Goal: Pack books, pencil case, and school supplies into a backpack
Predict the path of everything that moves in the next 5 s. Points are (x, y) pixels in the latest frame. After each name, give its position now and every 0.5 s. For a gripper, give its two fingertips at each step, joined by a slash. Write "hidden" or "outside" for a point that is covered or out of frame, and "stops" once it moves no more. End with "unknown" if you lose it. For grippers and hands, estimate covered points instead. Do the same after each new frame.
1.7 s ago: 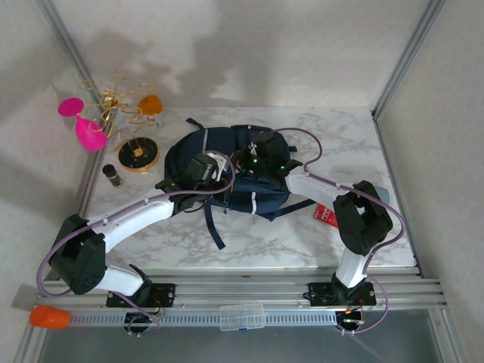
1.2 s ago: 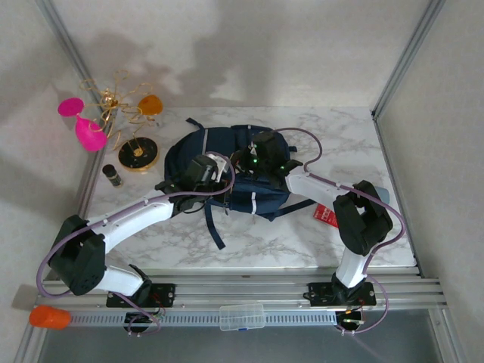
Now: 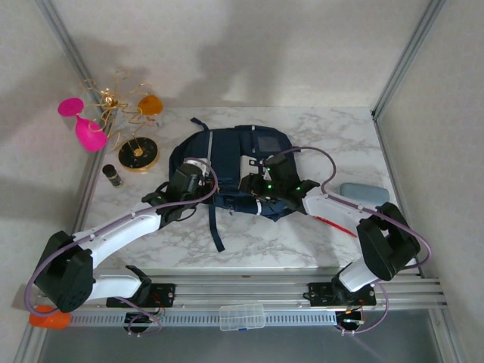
navy blue backpack: (234, 170) (234, 165) (234, 161) (236, 159) (241, 161) (240, 166) (234, 163) stops
left gripper: (217, 188)/(214, 194) (233, 196)/(230, 202) (245, 202)/(243, 208) (246, 205)/(243, 212) (241, 200)/(238, 208) (258, 187)/(254, 200) (236, 186)/(234, 197) (242, 196)/(239, 203) (217, 197)/(215, 202) (205, 197)/(203, 201) (204, 197)/(202, 201)
right gripper: (243, 180)/(240, 189) (250, 172)/(247, 182) (252, 171)/(256, 184) (254, 178)/(260, 187) (267, 169)/(270, 176) (262, 172)/(269, 185) (250, 174)/(259, 188) (250, 166)/(257, 180) (237, 182)/(244, 193) (228, 204)/(237, 212) (225, 200)/(229, 206)

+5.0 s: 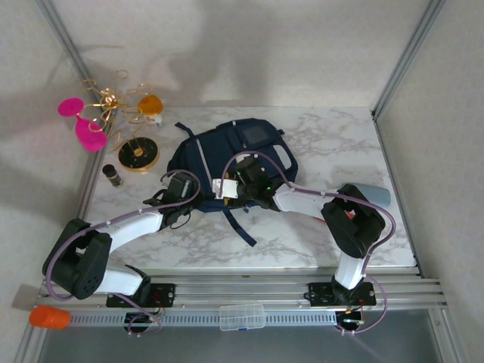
left gripper: (204, 197)/(202, 201) (203, 194)/(201, 199) (206, 191)/(205, 197) (217, 186)/(219, 195) (215, 179)/(216, 188) (224, 187)/(224, 197) (221, 182)/(219, 191) (219, 180)/(217, 188) (218, 179)/(217, 187) stops
right gripper: (225, 200)/(229, 206) (229, 194)/(234, 199) (231, 185)/(237, 192) (225, 167)/(236, 182) (220, 161)/(231, 178) (216, 160)/(227, 177) (217, 159)/(227, 176) (218, 158)/(227, 175) (219, 156)/(227, 174) (220, 164)/(228, 180) (226, 187)/(234, 196)

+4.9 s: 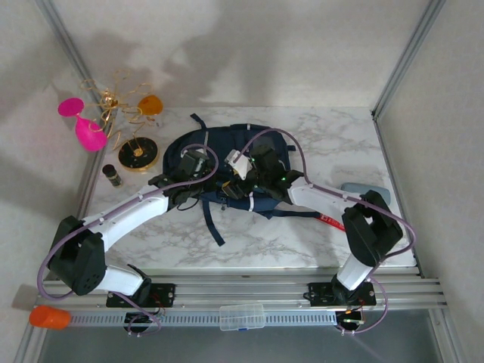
navy blue backpack: (228, 169) (235, 167) (240, 166) (240, 166) (238, 170) (239, 178) stops
left gripper: (216, 180)/(215, 188) (208, 177)/(208, 185) (204, 177)/(205, 184) (205, 180)/(206, 187) (205, 188)/(206, 195) (204, 202)/(206, 209) (205, 204)/(206, 213) (219, 203)/(219, 213) (231, 205)/(229, 212) (228, 203)/(225, 209) (225, 201)/(222, 208)
right gripper: (223, 188)/(231, 197) (236, 184)/(244, 192) (235, 182)/(244, 191) (218, 183)/(230, 192) (220, 189)/(230, 196) (235, 201)/(242, 206) (235, 201)/(245, 207) (231, 198)/(243, 206) (236, 198)/(244, 205) stops

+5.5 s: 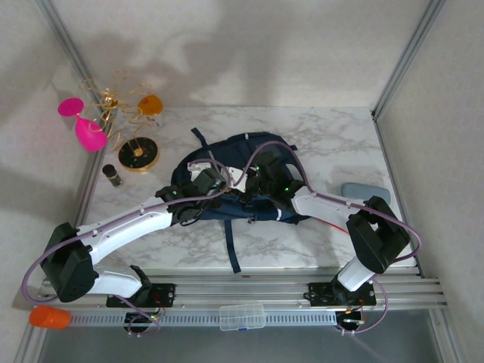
navy blue backpack: (240, 179) (240, 179) (240, 179) (240, 179) (239, 178) (232, 169) (230, 166) (229, 165) (231, 163) (239, 165) (240, 165)
left gripper: (222, 198)/(219, 206) (217, 200)/(215, 208) (213, 202)/(210, 211) (211, 206)/(208, 213) (213, 208)/(210, 215) (230, 210)/(228, 217) (233, 209)/(231, 216) (231, 208)/(229, 214) (230, 205)/(228, 212) stops
right gripper: (234, 194)/(244, 201) (228, 195)/(242, 202) (222, 196)/(240, 203) (233, 202)/(240, 214) (255, 194)/(255, 202) (267, 162)/(265, 170) (254, 171)/(256, 183) (239, 187)/(244, 202) (248, 183)/(252, 192) (266, 171)/(269, 181) (255, 174)/(260, 185)

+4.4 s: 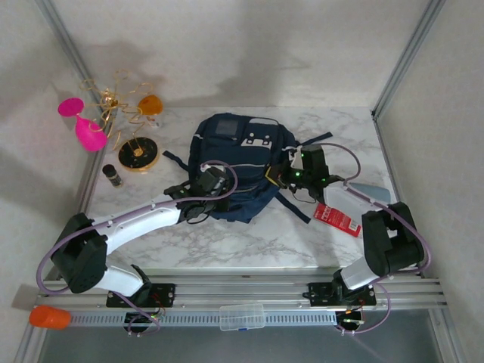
light blue pencil case: (365, 194) (365, 194) (365, 194) (365, 194) (365, 194) (364, 192) (350, 182) (338, 179) (334, 182) (330, 183) (328, 185)
left gripper: (229, 203)/(227, 210) (228, 203)/(226, 210) (226, 203)/(224, 210) (222, 199)/(220, 209) (231, 195)/(228, 210) (248, 185)/(246, 201) (259, 179)/(255, 196) (265, 185)/(259, 200) (273, 195)/(264, 207) (271, 188)/(264, 195) (268, 191)/(263, 197)
right gripper: (268, 170)/(271, 181) (257, 173)/(262, 185) (246, 176)/(254, 188) (265, 175)/(273, 186) (306, 176)/(319, 195) (358, 178)/(368, 203) (344, 165)/(359, 186) (330, 161)/(349, 179) (327, 165)/(346, 182) (323, 166)/(342, 182) (320, 169)/(339, 184)

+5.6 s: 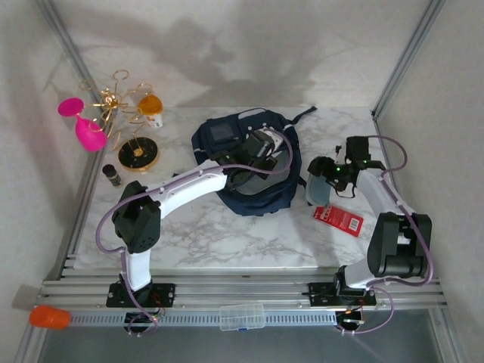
light blue pencil case: (318, 186) (277, 180) hidden hidden hidden hidden hidden hidden hidden hidden hidden
left gripper: (272, 163)/(267, 171) (281, 157)/(275, 163) (280, 156)/(274, 163) (278, 154)/(273, 161) (265, 161)/(260, 175) (244, 174)/(239, 188) (241, 181)/(237, 193) (244, 187)/(239, 197) (246, 191)/(241, 199) (245, 187)/(241, 195) (245, 184)/(241, 191)
right gripper: (309, 168)/(330, 181) (278, 166)/(290, 178) (273, 171)/(285, 181) (272, 173)/(283, 185) (285, 175)/(296, 188) (267, 194)/(269, 207) (261, 197)/(260, 209) (260, 194)/(258, 206) (258, 191)/(256, 202) (252, 187)/(252, 197) (246, 183)/(248, 191)

